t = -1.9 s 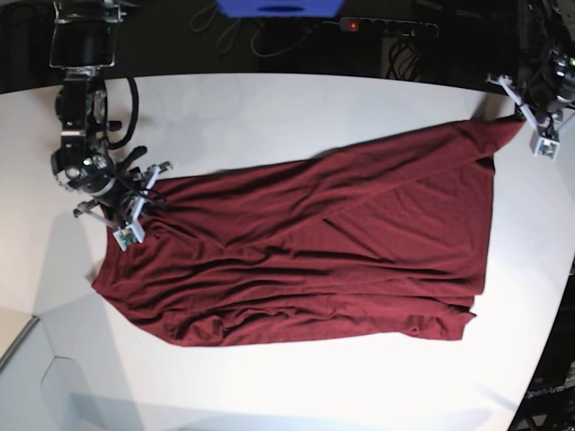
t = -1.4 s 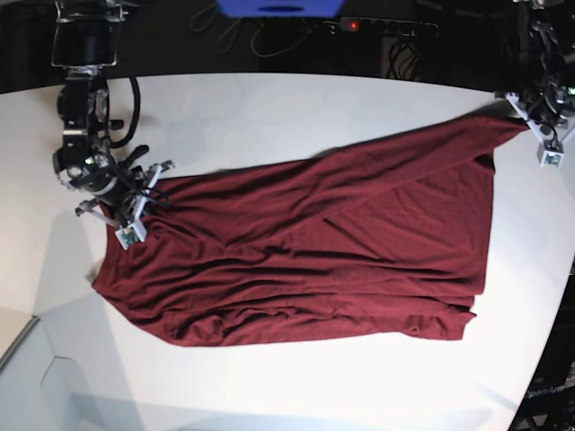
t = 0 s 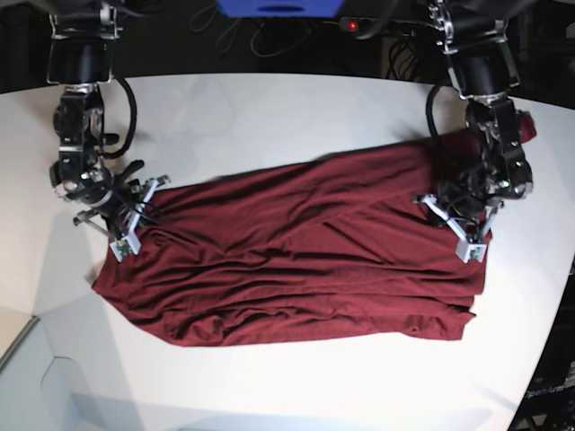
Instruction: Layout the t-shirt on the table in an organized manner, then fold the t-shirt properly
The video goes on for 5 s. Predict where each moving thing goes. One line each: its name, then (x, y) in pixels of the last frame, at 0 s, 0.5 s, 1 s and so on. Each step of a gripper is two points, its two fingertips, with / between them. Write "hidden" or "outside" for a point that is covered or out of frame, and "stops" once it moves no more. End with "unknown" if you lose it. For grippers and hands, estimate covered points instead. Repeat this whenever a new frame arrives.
dark red t-shirt: (316, 250) (307, 252) (297, 249) (293, 245) (293, 244) (293, 244) (293, 244) (293, 244) (294, 241) (293, 233) (291, 228)
robot's left gripper: (429, 214)/(429, 214) (431, 232)/(431, 232) (435, 241)/(435, 241) (445, 240)/(444, 240) (462, 249)/(461, 249) (475, 204)/(475, 204) (498, 197)/(498, 197) stops
robot's right gripper: (147, 220)/(146, 221) (138, 215)/(137, 215) (135, 188)/(134, 188) (102, 187)/(100, 188) (161, 190)/(159, 191) (207, 163)/(185, 179) (219, 159)/(198, 175) (213, 163)/(203, 170) (197, 162)/(196, 163) (191, 140)/(190, 141) (183, 102)/(182, 103)

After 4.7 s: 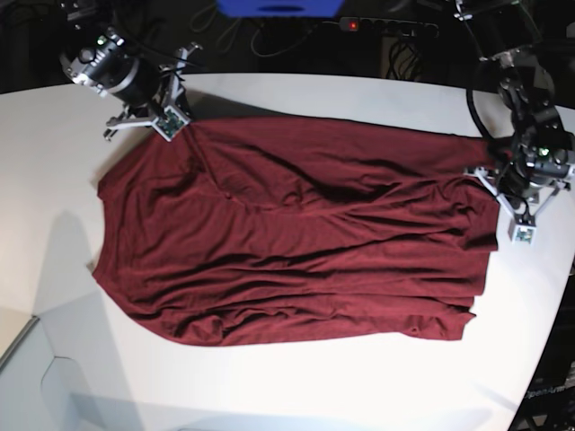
dark red t-shirt: (291, 230) (290, 226) (290, 222) (289, 221) stops
robot's left gripper: (499, 198)/(499, 198) (498, 201)/(498, 201) (489, 155)/(489, 155) (505, 128)/(505, 128) (490, 146)/(489, 146) (488, 155)/(488, 154) (501, 141)/(501, 141) (508, 158)/(508, 158) (492, 186)/(492, 186) (447, 280)/(447, 280) (431, 290)/(431, 290)
robot's right gripper: (191, 122)/(190, 123) (180, 98)/(179, 99) (175, 101)/(174, 102) (171, 97)/(170, 98) (172, 92)/(171, 93) (172, 86)/(170, 88) (140, 102)/(131, 109) (160, 169)/(150, 175) (159, 183)/(149, 189) (147, 262)/(137, 267) (163, 276)/(155, 278)

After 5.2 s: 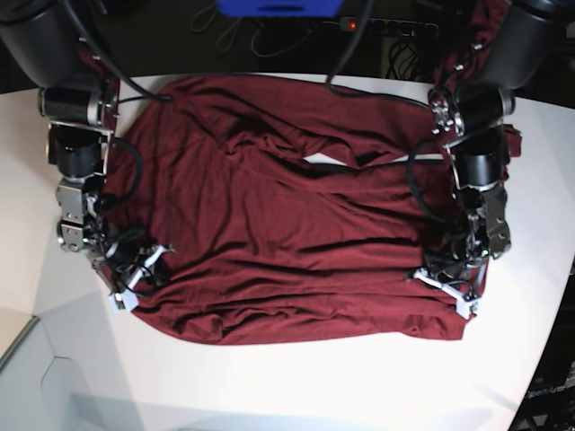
dark red t-shirt: (288, 216) (285, 222) (284, 223) (284, 223) (283, 223) (283, 223) (282, 223) (280, 222) stops
robot's left gripper: (427, 285)/(427, 285) (455, 297)/(450, 300) (461, 330)/(452, 335) (487, 253)/(476, 256) (474, 200)/(464, 202) (493, 186)/(483, 188) (495, 182)/(485, 184) (500, 166)/(490, 167) (513, 202)/(499, 204) (521, 129)/(480, 132) (513, 124)/(475, 130)
robot's right gripper: (167, 278)/(159, 280) (125, 288)/(116, 288) (129, 329)/(119, 329) (135, 299)/(125, 300) (123, 272)/(113, 273) (148, 202)/(137, 204) (155, 160)/(144, 162) (141, 142)/(131, 143) (127, 182)/(115, 183) (137, 164)/(111, 166) (138, 158)/(111, 160)

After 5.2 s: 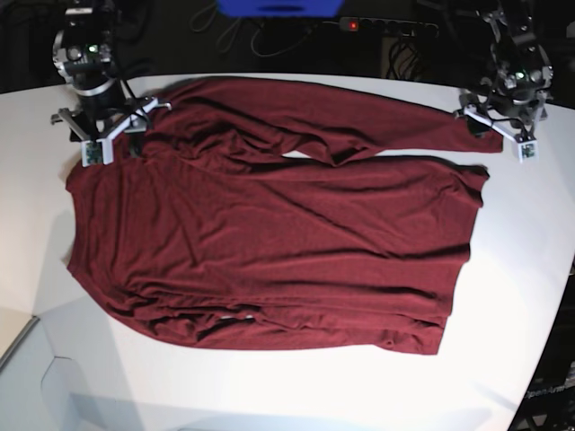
dark red t-shirt: (277, 221) (277, 221) (277, 221) (277, 221) (277, 221) (273, 235) (273, 240) (272, 242) (273, 242) (272, 247) (272, 247)
robot's left gripper: (508, 127)/(476, 133) (493, 134)/(491, 135) (483, 144)/(481, 144) (483, 144)/(481, 144) (483, 144)/(481, 144) (494, 170)/(492, 171) (495, 180)/(493, 181) (494, 174)/(492, 174) (499, 195)/(497, 195) (491, 208)/(489, 209) (487, 215)/(485, 215)
robot's right gripper: (138, 156)/(112, 158) (137, 150)/(113, 152) (161, 125)/(133, 130) (173, 109)/(141, 112) (169, 109)/(159, 111) (136, 125)/(134, 125) (122, 143)/(120, 143) (105, 152)/(104, 152) (122, 148)/(121, 149) (121, 193)/(120, 193) (128, 221)/(127, 221)

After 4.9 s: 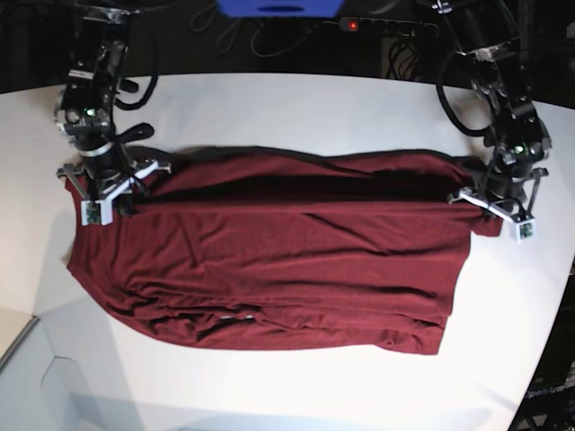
robot's left gripper: (487, 216)/(485, 216) (471, 212)/(469, 213) (472, 218)/(457, 221) (493, 172)/(474, 176) (477, 178)/(476, 178) (503, 174)/(502, 175) (504, 174)/(500, 175) (519, 186)/(499, 192) (486, 203)/(468, 211) (468, 211)/(460, 213) (495, 224)/(494, 224)
robot's right gripper: (128, 214)/(127, 214) (130, 223)/(128, 223) (129, 224)/(128, 224) (130, 222)/(129, 221) (131, 216)/(129, 216) (134, 193)/(132, 193) (140, 190)/(127, 190) (139, 194)/(118, 194) stops

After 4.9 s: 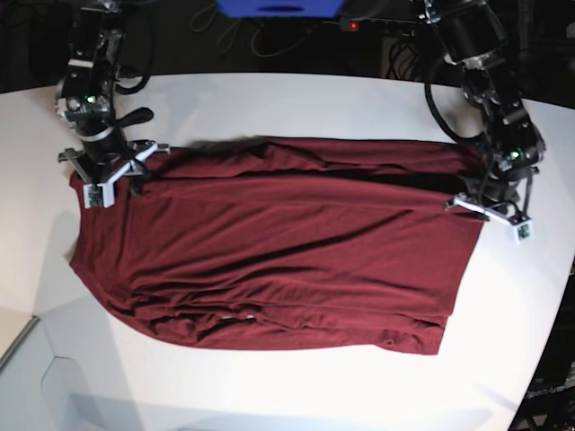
robot's left gripper: (478, 216)/(477, 217) (501, 212)/(500, 212) (521, 182)/(520, 182) (500, 196)/(499, 196) (498, 211)/(497, 211) (504, 211)/(503, 211) (505, 211)/(504, 212) (505, 206)/(504, 206) (507, 201)/(506, 201) (499, 204)/(497, 205) (489, 175)/(488, 176)
robot's right gripper: (140, 195)/(119, 196) (140, 196)/(119, 196) (140, 196)/(119, 196) (140, 196)/(119, 196) (140, 196)/(119, 196) (163, 199)/(142, 201) (172, 186)/(151, 189) (160, 186)/(159, 186) (139, 188)/(137, 188) (146, 186)/(134, 188) (146, 188)/(134, 189)

